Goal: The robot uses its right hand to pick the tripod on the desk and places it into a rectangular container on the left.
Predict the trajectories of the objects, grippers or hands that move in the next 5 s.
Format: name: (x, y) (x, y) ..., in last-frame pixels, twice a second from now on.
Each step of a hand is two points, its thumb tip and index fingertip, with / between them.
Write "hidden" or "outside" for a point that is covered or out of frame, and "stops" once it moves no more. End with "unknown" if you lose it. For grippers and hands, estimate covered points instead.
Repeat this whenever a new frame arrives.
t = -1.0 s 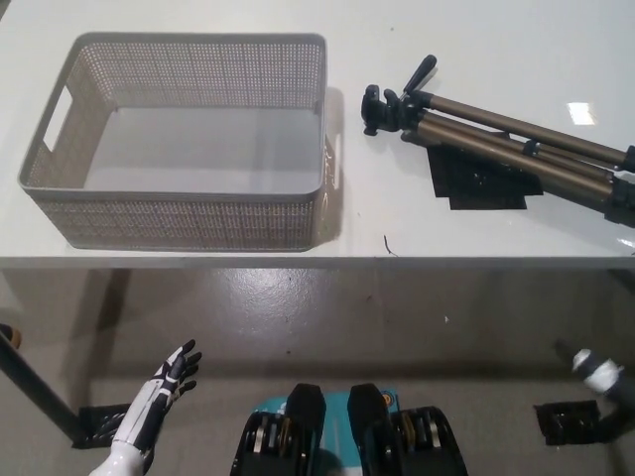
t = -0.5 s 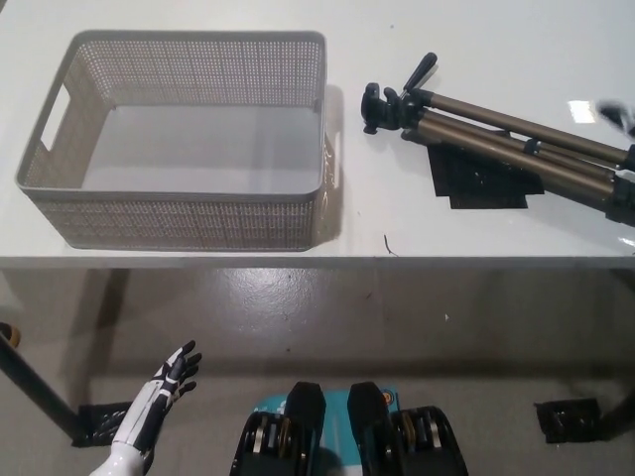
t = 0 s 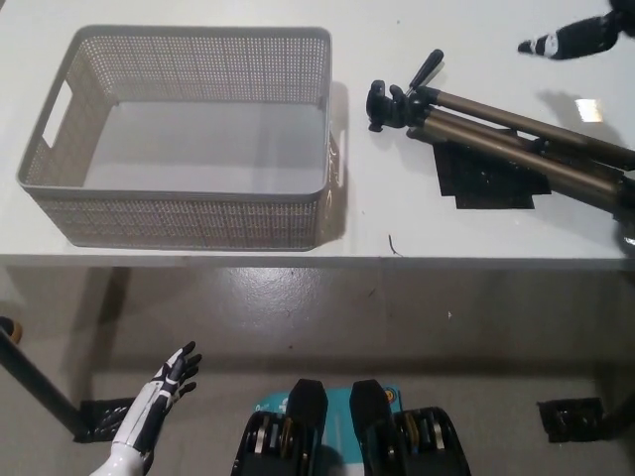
bronze and black tripod: (531, 152) (531, 152) (533, 150) (541, 129) (553, 84) (570, 29) hidden hidden (218, 65) (237, 74) (237, 101)
left robot hand: (182, 358)/(193, 343) (183, 357)/(195, 340) (184, 353)/(197, 335) (186, 354)/(200, 335) (189, 355)/(202, 336) (191, 358)/(205, 339) (194, 365)/(209, 346) (199, 373)/(213, 353) (205, 374)/(219, 354) (215, 371)/(229, 350) (219, 371)/(233, 350)
right robot hand: (518, 48)/(585, 0) (521, 142)/(534, 53) (517, 177)/(534, 111) (519, 155)/(541, 95) (530, 112)/(552, 38) (542, 53)/(567, 0) outside (224, 41)/(201, 11) (225, 97)/(191, 20) (246, 97)/(208, 3) outside

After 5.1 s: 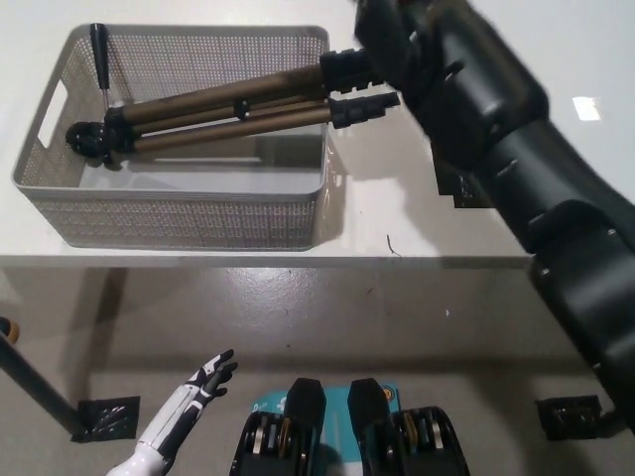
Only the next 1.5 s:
left robot hand: (219, 371)/(233, 350) (221, 372)/(234, 352) (221, 374)/(233, 355) (200, 362)/(213, 343)
right robot hand: outside outside (490, 245)/(569, 125) (487, 399)/(561, 318)

